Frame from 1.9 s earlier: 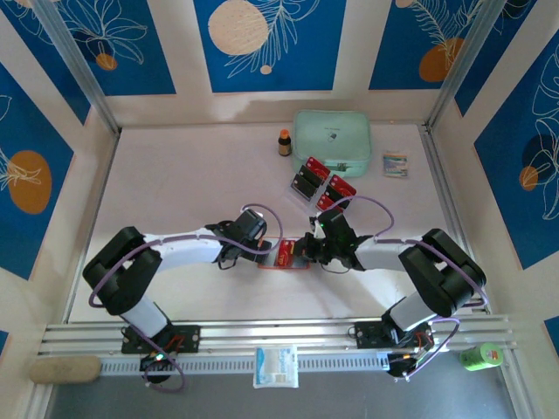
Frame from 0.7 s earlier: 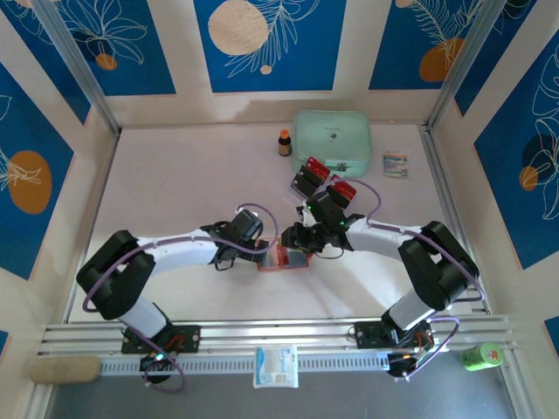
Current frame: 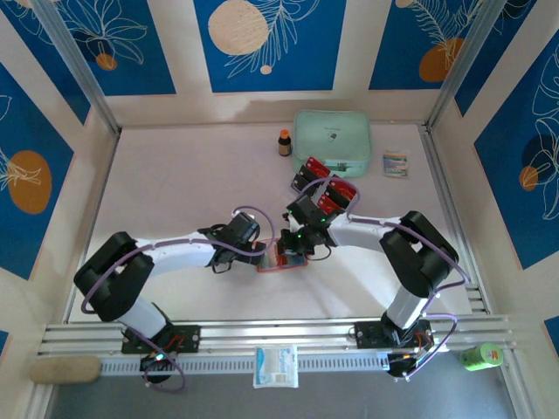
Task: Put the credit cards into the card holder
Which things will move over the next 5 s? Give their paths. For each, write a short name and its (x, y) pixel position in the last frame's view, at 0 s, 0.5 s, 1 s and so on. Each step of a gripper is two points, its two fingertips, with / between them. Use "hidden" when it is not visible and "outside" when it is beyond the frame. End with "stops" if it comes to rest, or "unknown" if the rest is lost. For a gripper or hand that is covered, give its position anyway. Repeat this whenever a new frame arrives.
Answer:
red credit card: (279, 254) (274, 256) (272, 257) (269, 257) (266, 258) stops
robot's left gripper: (227, 242)/(256, 250) (226, 238)/(255, 245) (221, 247)/(250, 251) (219, 250)/(248, 255) (219, 250)/(248, 255) (219, 250)/(248, 255) (221, 245)/(251, 250) (222, 244)/(251, 249) (220, 248)/(249, 254) stops

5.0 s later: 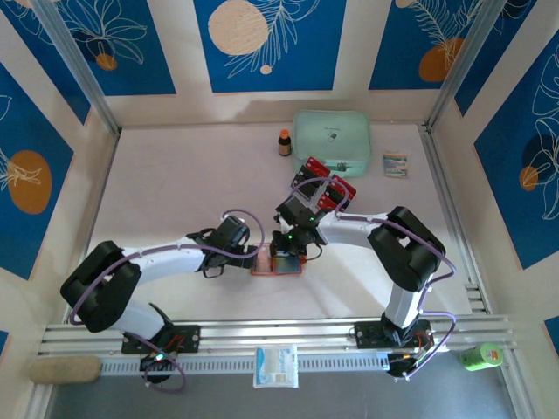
robot's left gripper: (220, 249)/(249, 254) (216, 241)/(246, 245) (227, 237)/(258, 239) (238, 239)/(268, 241) (243, 244)/(273, 249) (250, 244)/(279, 251) (249, 245)/(278, 254) (249, 245)/(278, 255) (248, 251)/(275, 259) stops
robot's right gripper: (274, 255)/(274, 255) (284, 238)/(284, 238) (294, 246)/(294, 246) (290, 253)/(291, 253) (295, 249)/(296, 249) (295, 249)/(295, 249) (293, 251)/(294, 251) (289, 251)/(290, 251) (288, 251)/(288, 251) (287, 244)/(292, 246) (285, 248)/(293, 250)

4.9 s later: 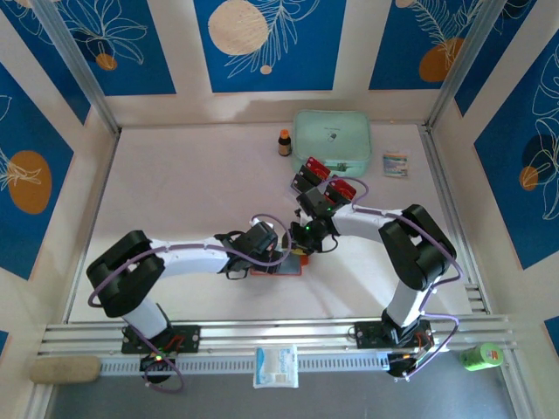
robot's left gripper: (249, 252)/(274, 260) (248, 252)/(274, 260) (242, 240)/(271, 248) (218, 239)/(248, 243) (213, 240)/(243, 243) (221, 243)/(250, 246) (224, 247)/(252, 250) (227, 253)/(255, 258) (228, 257)/(256, 262) (226, 252)/(255, 257) (223, 248)/(253, 253)
robot's right gripper: (286, 248)/(293, 251) (283, 248)/(288, 250) (274, 244)/(285, 248) (256, 239)/(270, 244) (250, 245)/(264, 250) (256, 248)/(266, 252) (259, 246)/(267, 250) (264, 245)/(266, 246) (274, 236)/(274, 236) (319, 194)/(331, 197) (323, 198)/(335, 196)

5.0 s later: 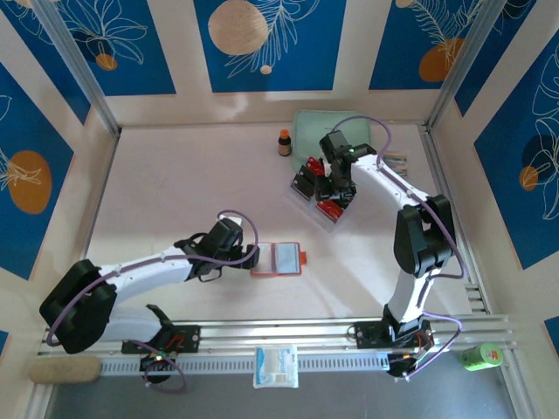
red credit card: (329, 208) (330, 209) (330, 209) (327, 208) (321, 201) (308, 221) (296, 241) (288, 249) (284, 252) stops
robot's right gripper: (323, 198)/(335, 196) (327, 202)/(338, 199) (328, 203)/(333, 201) (326, 202)/(326, 201) (320, 193)/(320, 192) (306, 223)/(306, 223) (302, 239)/(303, 239) (294, 243)/(295, 243) (290, 247)/(290, 247) (287, 246)/(287, 246) (286, 245)/(286, 246)

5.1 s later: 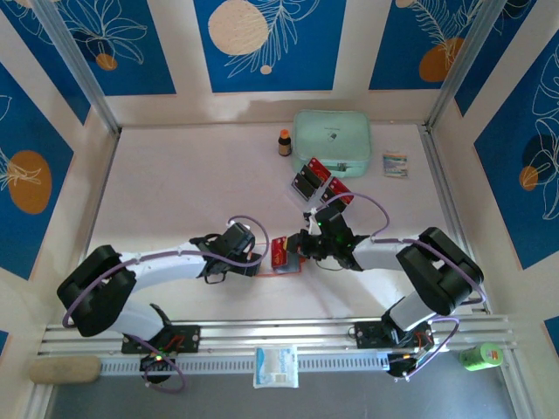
red credit card: (279, 251) (279, 253) (278, 255) (278, 258) (277, 258) (274, 258) (273, 258) (273, 258) (269, 259) stops
robot's right gripper: (286, 246)/(286, 246) (283, 247)/(284, 247) (285, 249)/(285, 249) (285, 253)/(285, 253) (284, 253)/(284, 253) (275, 251)/(283, 254) (278, 248)/(281, 249) (277, 255)/(277, 255) (271, 255)/(272, 255) (273, 253)/(274, 253) (272, 258)/(273, 258)

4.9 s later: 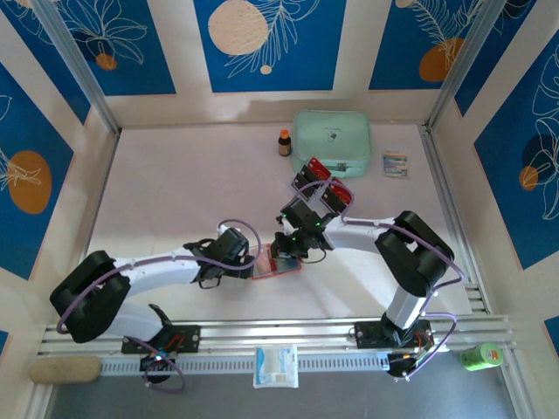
robot's left gripper: (215, 259)/(245, 264) (215, 258)/(245, 264) (213, 252)/(244, 254) (211, 255)/(241, 257) (211, 256)/(241, 258) (211, 256)/(241, 258) (210, 254)/(240, 256) (212, 240)/(243, 243) (221, 240)/(252, 243) (230, 240)/(260, 243) (239, 246)/(268, 251)
robot's right gripper: (274, 256)/(274, 256) (268, 262)/(268, 262) (273, 249)/(273, 249) (271, 253)/(272, 253) (269, 255)/(269, 255) (267, 256)/(267, 256) (273, 237)/(277, 237) (292, 250)/(296, 250) (299, 254)/(303, 254) (296, 246)/(300, 247) (287, 255)/(289, 255)

